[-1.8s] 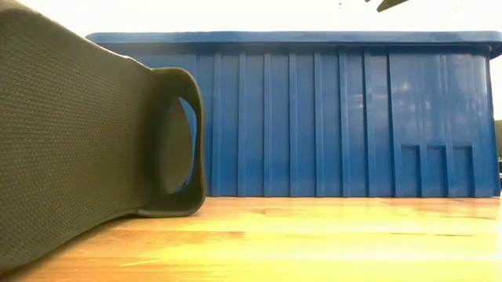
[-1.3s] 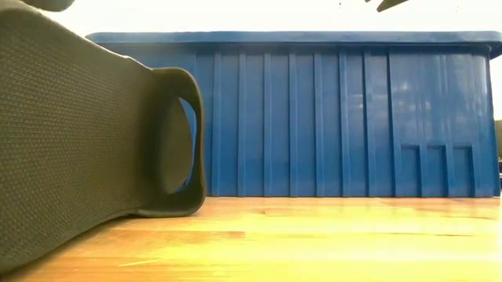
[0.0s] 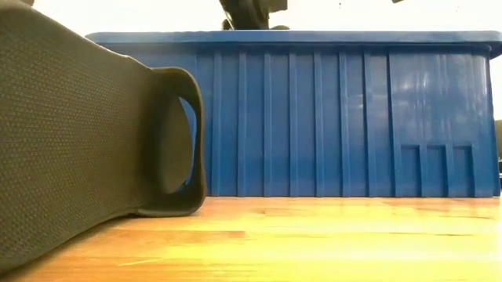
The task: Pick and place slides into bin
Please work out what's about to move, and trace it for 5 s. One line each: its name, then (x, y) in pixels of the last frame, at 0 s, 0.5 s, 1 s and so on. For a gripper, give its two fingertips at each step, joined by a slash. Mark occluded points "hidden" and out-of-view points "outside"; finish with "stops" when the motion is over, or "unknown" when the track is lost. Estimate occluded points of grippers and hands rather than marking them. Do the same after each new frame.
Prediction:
left gripper: (255, 47)/(265, 47) (280, 75)/(290, 75) (289, 95)/(298, 95) (286, 107)/(296, 107) (280, 110)/(296, 110) (275, 110)/(300, 110) (278, 96)/(303, 96) (283, 65)/(306, 63) outside outside outside
right gripper: (383, 0)/(394, 2) (385, 0)/(397, 1) (386, 0)/(397, 1) (385, 0)/(396, 2) (385, 0)/(396, 2) (385, 0)/(396, 2) (385, 0)/(396, 2) (385, 0)/(396, 2) (383, 0)/(394, 3) (381, 0)/(393, 6) (373, 1)/(384, 13)

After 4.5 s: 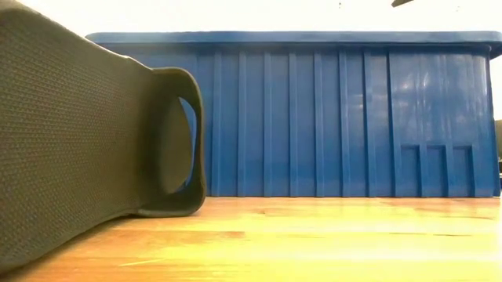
right gripper: (381, 0)/(393, 6) (373, 1)/(384, 13) (363, 10)/(375, 20) stops

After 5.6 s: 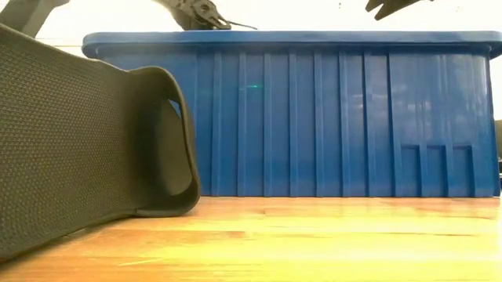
black slide sandal: (83, 143) (83, 143) (83, 143) (83, 143) (83, 143) (83, 143) (79, 146) (69, 155) (61, 144) (67, 123) hidden
left gripper: (224, 94)/(234, 94) (219, 99)/(240, 99) (228, 89)/(254, 88) (236, 42)/(256, 42) (205, 10)/(230, 18) (169, 36)/(218, 48) (146, 85)/(206, 87) (143, 167)/(195, 138) (134, 182)/(164, 164) (118, 174)/(130, 172) outside

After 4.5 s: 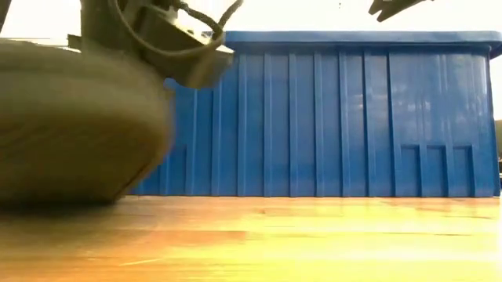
black slide sandal: (67, 123) hidden hidden (252, 16) hidden hidden hidden hidden hidden hidden hidden
left gripper: (118, 174)/(130, 172) outside outside outside (231, 51)/(243, 51) (251, 86)/(262, 86) (240, 106)/(251, 106) (228, 116)/(245, 116) (226, 113)/(250, 113) (235, 99)/(261, 99) (245, 83)/(271, 83)

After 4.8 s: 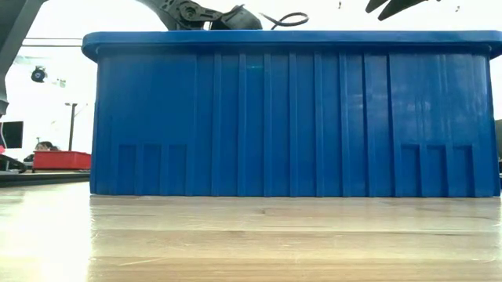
left gripper: (242, 88)/(268, 88) (249, 77)/(275, 77) (259, 51)/(280, 49) outside outside (153, 6)/(169, 4) (134, 23)/(145, 20) (117, 26)/(126, 22) (119, 26)/(123, 37) (125, 27)/(122, 56) (125, 26)/(123, 62)
right gripper: (366, 11)/(380, 19) (366, 11)/(380, 19) (366, 10)/(380, 19) (366, 2)/(378, 10) outside outside outside (384, 2)/(388, 8) (375, 3)/(379, 8) (362, 5)/(368, 9) (374, 10)/(382, 18)

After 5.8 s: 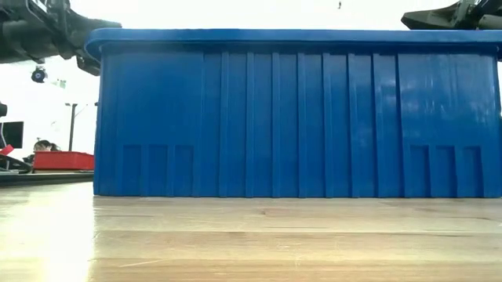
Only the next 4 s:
left gripper: (122, 26)/(125, 67) (124, 47)/(125, 63) stops

